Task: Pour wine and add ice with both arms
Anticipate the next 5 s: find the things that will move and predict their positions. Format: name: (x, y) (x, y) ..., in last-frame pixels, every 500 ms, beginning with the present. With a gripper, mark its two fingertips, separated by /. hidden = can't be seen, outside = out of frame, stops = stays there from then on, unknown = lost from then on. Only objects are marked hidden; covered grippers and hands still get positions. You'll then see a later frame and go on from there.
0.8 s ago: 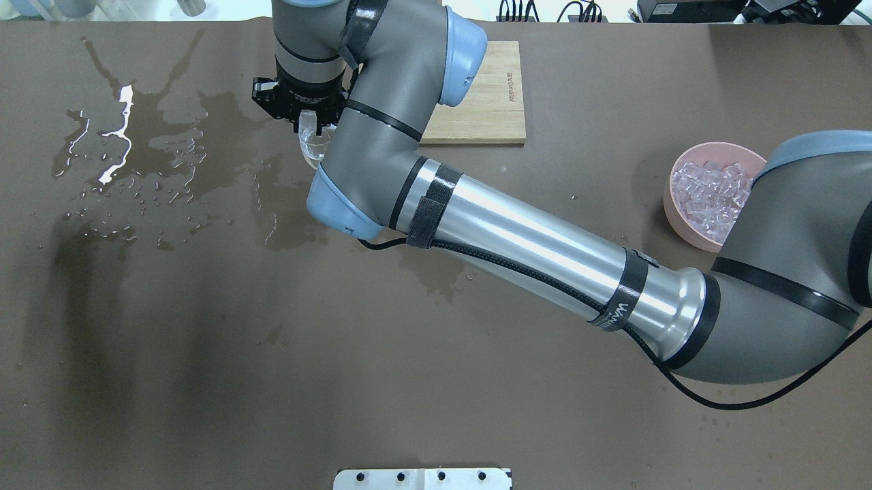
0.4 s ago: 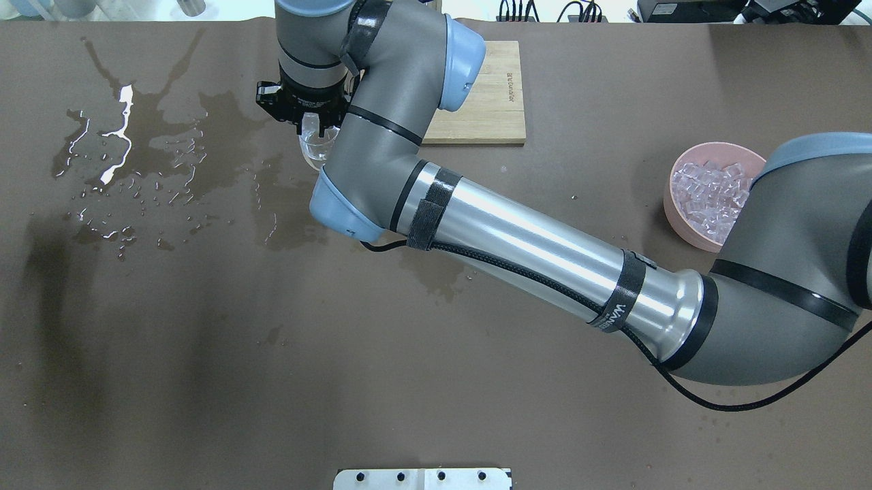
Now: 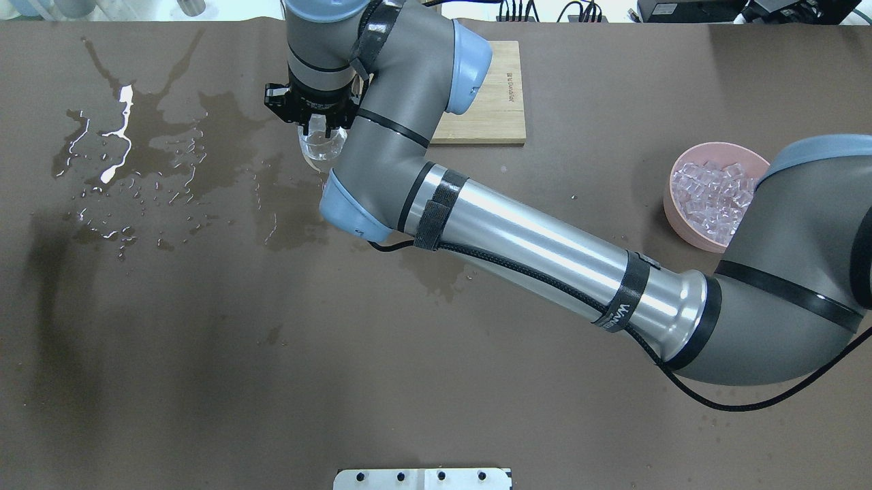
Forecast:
metal jigger: hidden hidden hidden hidden (10, 180) (15, 180) (18, 181) (22, 183) (26, 186) (26, 190) (24, 195)
robot's left gripper: outside outside outside outside/(4, 163) (7, 168)/(19, 168) (13, 170)/(24, 171) (15, 171)/(26, 172) (20, 173)/(31, 174) (24, 175)/(35, 176) (20, 179)/(44, 182) (10, 183)/(49, 187)
robot's right gripper: (306, 133)/(324, 134) (301, 120)/(336, 124) (302, 88)/(362, 97) (416, 36)/(471, 44) (503, 27)/(554, 33) (610, 38)/(659, 41) (699, 41)/(749, 40) (760, 58)/(809, 61) (804, 91)/(853, 94) (845, 127)/outside (864, 137)/outside

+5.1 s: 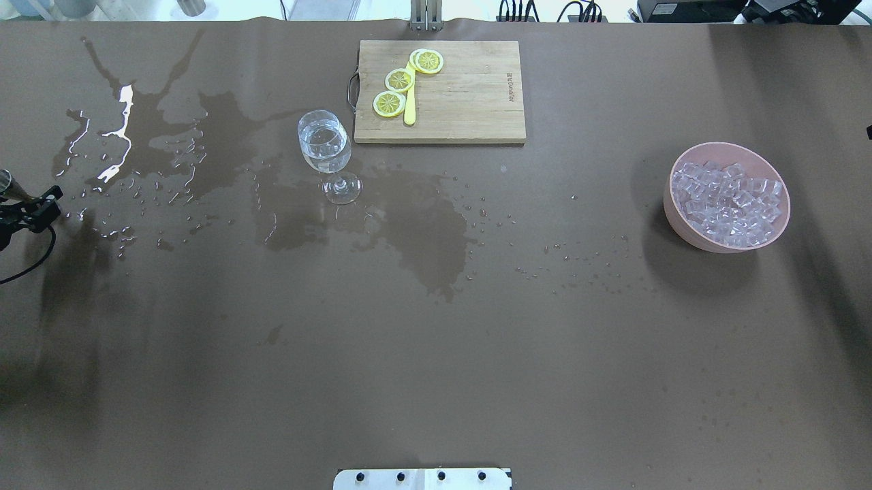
robot's left gripper: (8, 184)/(48, 188) outside/(37, 200) outside/(16, 195) outside/(9, 183) outside/(4, 167) outside outside outside outside outside outside
robot's right gripper: (865, 138)/outside outside outside outside outside outside stops

